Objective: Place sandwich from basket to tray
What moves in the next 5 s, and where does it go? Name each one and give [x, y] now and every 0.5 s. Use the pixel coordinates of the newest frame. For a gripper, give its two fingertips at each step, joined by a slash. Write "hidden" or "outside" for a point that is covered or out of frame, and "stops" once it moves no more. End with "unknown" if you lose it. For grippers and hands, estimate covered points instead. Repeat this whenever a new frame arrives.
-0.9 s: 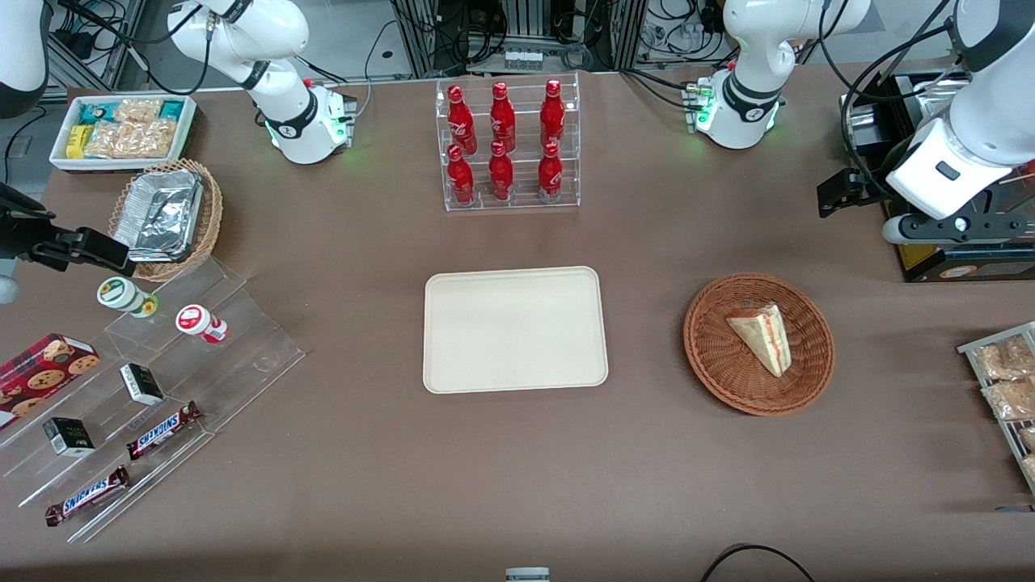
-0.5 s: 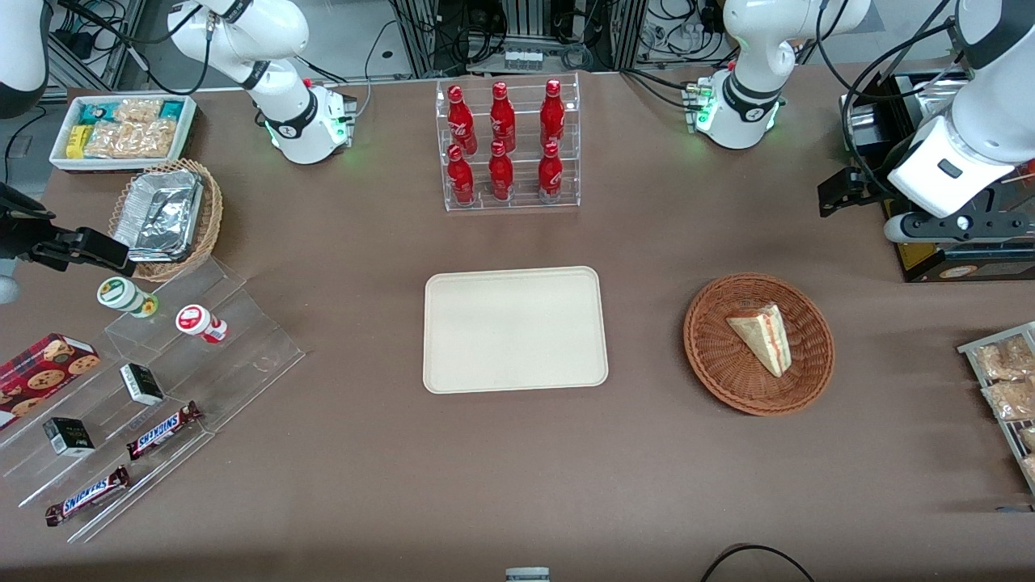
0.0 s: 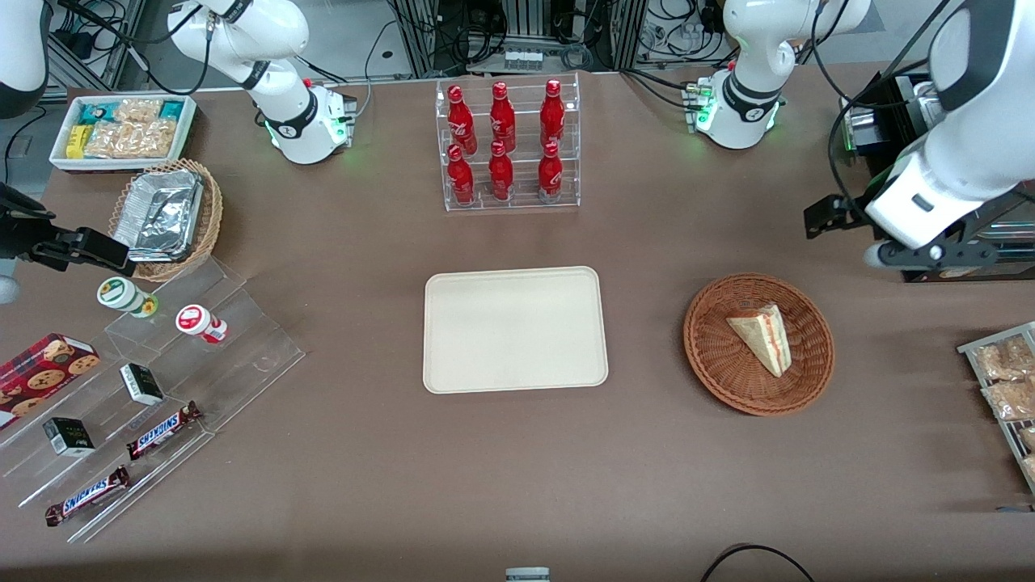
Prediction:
triangular sandwich: [763, 336] [763, 336] [763, 336] [763, 336] [763, 336] [763, 336] [763, 336] [763, 336] [763, 336] [766, 333] [706, 330]
gripper: [810, 234]/[871, 234] [778, 274]/[833, 275] [759, 299]/[807, 299] [755, 308]/[803, 306] [756, 320]/[797, 306] [753, 321]/[790, 302] [748, 324]/[784, 305] [749, 333]/[783, 314] [756, 330]/[772, 320] [765, 323]/[773, 318] [717, 311]/[724, 310]

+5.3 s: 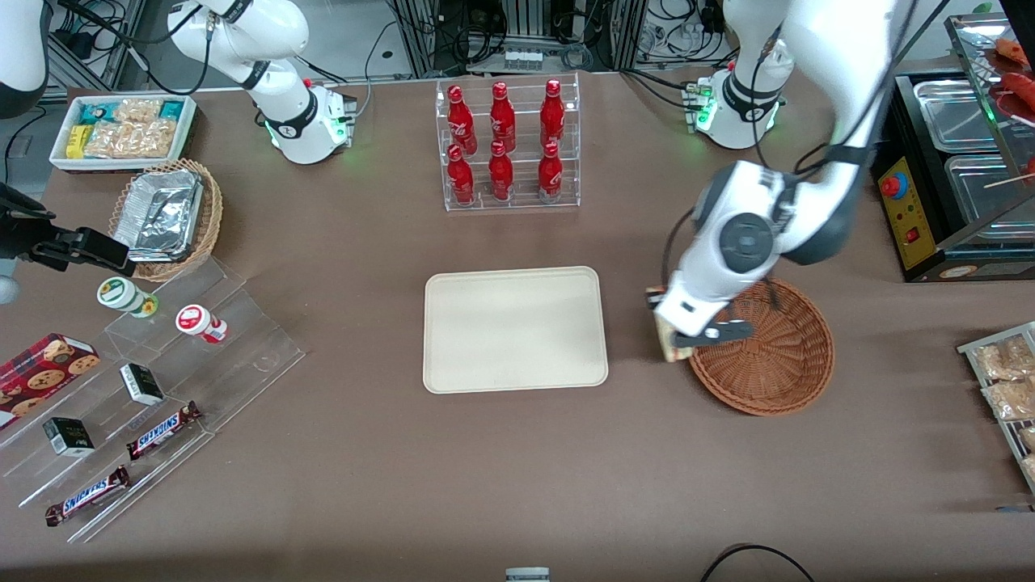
triangular sandwich: [670, 328] [597, 332] [544, 331] [523, 328] stops
gripper: [670, 307]/[677, 306] [591, 308]/[599, 307] [535, 309]/[542, 308] [521, 309]/[528, 308] [514, 308]/[521, 307] [507, 312]/[525, 309] [488, 309]/[532, 301] [500, 292]/[549, 288] [565, 301]/[618, 296] [659, 296]/[716, 296] [743, 276]/[804, 276]

